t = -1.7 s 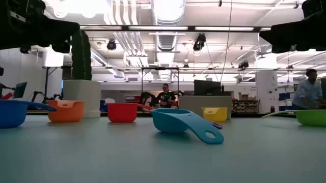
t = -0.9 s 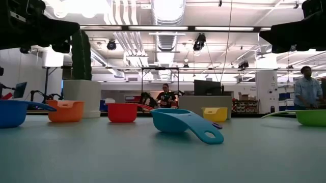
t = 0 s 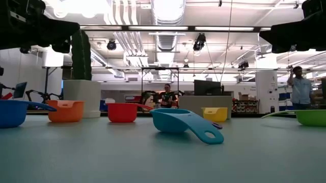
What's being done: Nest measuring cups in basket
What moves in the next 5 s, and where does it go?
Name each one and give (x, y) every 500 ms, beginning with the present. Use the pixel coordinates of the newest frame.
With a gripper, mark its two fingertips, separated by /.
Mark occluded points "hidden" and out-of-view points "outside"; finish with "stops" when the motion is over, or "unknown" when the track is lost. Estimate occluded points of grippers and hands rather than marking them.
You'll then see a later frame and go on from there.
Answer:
robot's left gripper: (78, 27)/(78, 27) (78, 27)/(78, 27) outside outside outside outside outside outside stops
robot's right gripper: (267, 42)/(257, 46) (266, 34)/(256, 44) (254, 21)/(251, 31) (252, 20)/(251, 31) (245, 19)/(244, 30) (226, 6)/(227, 16) (206, 1)/(208, 9) (183, 2)/(186, 10) (158, 14)/(160, 20) (145, 41)/(142, 42) (136, 75)/(133, 73)

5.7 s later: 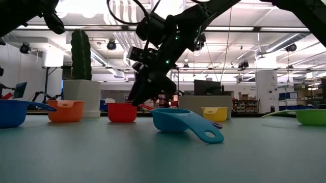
red measuring cup: (124, 112) (124, 111) (125, 111) (118, 89) (110, 70) (99, 64) (88, 58) (79, 70) (76, 76) (75, 77) (73, 80)
robot's right gripper: (133, 105)/(129, 100) (132, 115)/(129, 109) (131, 113)/(129, 110) (122, 98)/(122, 98) (102, 58)/(102, 58) (95, 49)/(95, 49) (81, 50)/(81, 50) (71, 64)/(71, 64) (69, 68)/(69, 68) stops

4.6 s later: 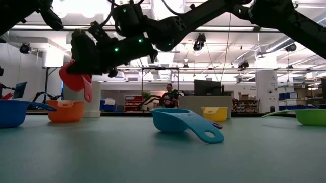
red measuring cup: (75, 78) (73, 81) (73, 86) (71, 100) (70, 104) (71, 107) stops
robot's left gripper: outside outside outside outside outside (87, 6)/(87, 6) (57, 74)/(57, 74) (41, 88)/(41, 88) (44, 101)/(44, 101) (53, 101)/(53, 101) (56, 100)/(56, 100)
robot's right gripper: (69, 70)/(69, 70) (67, 75)/(67, 75) (67, 79)/(67, 79) (64, 81)/(68, 81) (85, 44)/(88, 46) (129, 33)/(129, 33) (126, 56)/(126, 56) (104, 79)/(104, 79) (102, 100)/(102, 100) (102, 103)/(102, 103) (94, 102)/(94, 102)

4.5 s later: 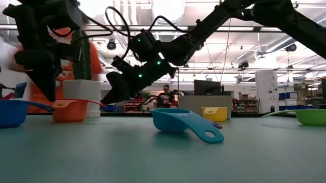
robot's left gripper: (53, 101)/(53, 101) (56, 100)/(56, 100) (54, 98)/(54, 98) (57, 103)/(57, 103) (61, 102)/(61, 102) (77, 69)/(77, 69) outside outside outside outside outside
robot's right gripper: (102, 103)/(102, 103) (94, 102)/(94, 102) (91, 99)/(91, 99) (89, 105)/(89, 105) (82, 101)/(82, 101) (103, 76)/(103, 76) (156, 18)/(156, 18) (219, 35)/(219, 35) (245, 68)/(245, 68) (234, 82)/(234, 82) (225, 85)/(225, 85)

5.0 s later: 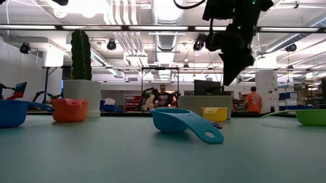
dark blue measuring cup: (14, 112) (14, 112) (14, 112) (14, 112) (14, 112) (13, 113) (17, 88) (46, 55) (72, 66) (72, 83) (70, 90)
robot's left gripper: outside (81, 17)/(81, 17) (21, 72)/(21, 72) (17, 87)/(20, 87) (13, 99)/(16, 102) (8, 106)/(10, 109) outside (37, 48)/(37, 48) (53, 63)/(53, 63) (56, 79)/(56, 79) (54, 88)/(54, 88)
robot's right gripper: (225, 85)/(225, 85) (225, 85)/(225, 85) (221, 84)/(221, 84) (222, 83)/(222, 83) (222, 82)/(222, 82) (222, 82)/(222, 82) (222, 82)/(222, 82) (220, 82)/(220, 82) (214, 79)/(214, 79) stops

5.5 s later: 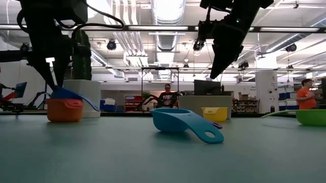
robot's left gripper: (59, 89)/(55, 90) (61, 88)/(49, 90) (61, 76)/(60, 76) (55, 86)/(55, 86) (81, 75)/(81, 75) (106, 92)/(106, 92) (98, 102)/(98, 102) (95, 103)/(95, 103) (91, 103)/(91, 103) (89, 57)/(89, 57) (43, 67)/(43, 67)
robot's right gripper: (211, 78)/(211, 78) (210, 78)/(210, 78) (210, 78)/(210, 78) (209, 77)/(209, 77) (209, 77)/(209, 77) (209, 77)/(209, 78) (210, 78)/(210, 78) (210, 78)/(210, 78) (210, 78)/(210, 78) (194, 73)/(194, 73) (145, 70)/(145, 70)

